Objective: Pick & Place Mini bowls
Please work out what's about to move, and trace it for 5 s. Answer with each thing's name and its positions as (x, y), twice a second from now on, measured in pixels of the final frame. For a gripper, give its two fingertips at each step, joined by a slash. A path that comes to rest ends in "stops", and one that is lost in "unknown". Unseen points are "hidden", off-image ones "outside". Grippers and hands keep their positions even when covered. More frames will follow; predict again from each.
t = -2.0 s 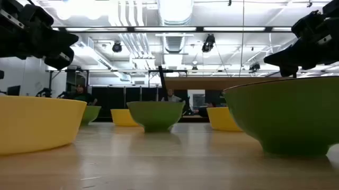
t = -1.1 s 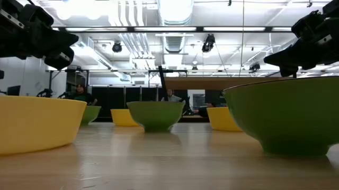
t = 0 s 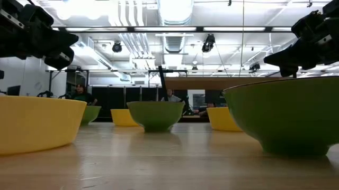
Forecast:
yellow bowl: (233, 119) (233, 119) (233, 119) (233, 119) (233, 119) (234, 119) (237, 119) (237, 108) (226, 61) (238, 57) (245, 70)
robot's right gripper: (265, 61)/(265, 61) (263, 49)/(263, 49) (259, 55)/(259, 55) (239, 28)/(239, 28) (249, 72)/(261, 81) (257, 107)/(269, 110) (258, 116)/(265, 117) (258, 113)/(258, 113) (239, 60)/(239, 60) (252, 58)/(252, 58) (258, 71)/(258, 71)

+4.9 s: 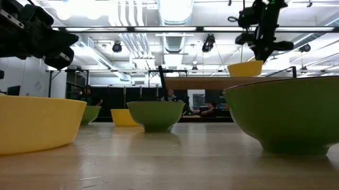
green bowl: (298, 115) (298, 115) (298, 115) (298, 115) (298, 115) (298, 115) (298, 115) (298, 115) (297, 115) (291, 87) (249, 58)
robot's right gripper: (258, 68)/(258, 68) (257, 76)/(257, 76) (258, 71)/(264, 71) (249, 45)/(257, 49) (237, 25)/(243, 32) (222, 8)/(222, 19) (238, 34)/(233, 44) (268, 71)/(256, 80) (276, 112)/(264, 117) (268, 100)/(268, 100) (235, 50)/(235, 50)

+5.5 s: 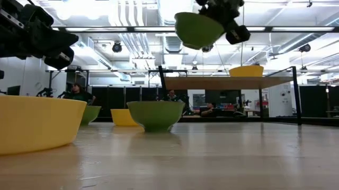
green bowl: (199, 31) (193, 49) (188, 68) (188, 69) (188, 69) (188, 69) (188, 69) (188, 69) (188, 69) hidden hidden
robot's right gripper: (212, 40)/(212, 40) (203, 57)/(203, 57) (200, 69)/(201, 69) (202, 72)/(202, 72) (199, 65)/(204, 68) (201, 41)/(206, 45) (191, 14)/(191, 14) outside (161, 41)/(160, 49) (180, 83)/(173, 85) (182, 98)/(174, 97)

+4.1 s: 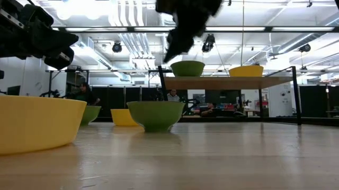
green bowl: (156, 116) (156, 116) (156, 116) (156, 116) (158, 114) (160, 113) (160, 112) (158, 116) (165, 111) (178, 88) (187, 41)
robot's right gripper: (168, 54)/(166, 61) (179, 85)/(171, 87) (181, 99)/(173, 97) (172, 108)/(167, 106) (174, 106)/(174, 106) (169, 93)/(169, 93) (170, 100)/(169, 100) (171, 105)/(168, 103) (177, 113)/(176, 113) (188, 90)/(188, 90) (197, 39)/(197, 39)

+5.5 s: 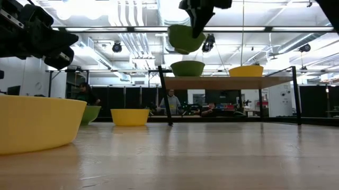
green bowl: (186, 39) (190, 47) (187, 56) (187, 62) (186, 65) stops
robot's left gripper: (73, 40)/(73, 40) (73, 40)/(73, 40) (73, 40)/(73, 40) (73, 40)/(73, 40) (73, 40)/(73, 40) (73, 40)/(73, 40) (73, 40)/(73, 40) (73, 40)/(73, 40) (73, 27)/(73, 27) (73, 6)/(73, 6) (82, 11)/(82, 11)
robot's right gripper: (195, 38)/(195, 38) (198, 46)/(198, 46) (196, 59)/(196, 59) (196, 61)/(195, 61) (195, 56)/(193, 55) (193, 52)/(191, 51) (181, 29)/(181, 29) outside outside (212, 24)/(212, 24) (244, 16)/(244, 16)

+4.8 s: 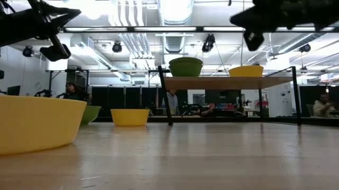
yellow bowl: (24, 125) (24, 125) (24, 125) (24, 125) (24, 125) (24, 125) (24, 125) (24, 125) (36, 116) (76, 85) (133, 38)
robot's left gripper: (80, 12)/(80, 12) (88, 7)/(88, 7) outside outside (84, 38)/(79, 22) (72, 81)/(65, 72) (69, 108)/(58, 102) (66, 115)/(58, 112) (65, 114)/(65, 114) (105, 72)/(105, 72) (144, 36)/(144, 36)
robot's right gripper: (229, 20)/(229, 20) (258, 18)/(257, 18) (264, 26)/(264, 26) (264, 40)/(264, 40) stops

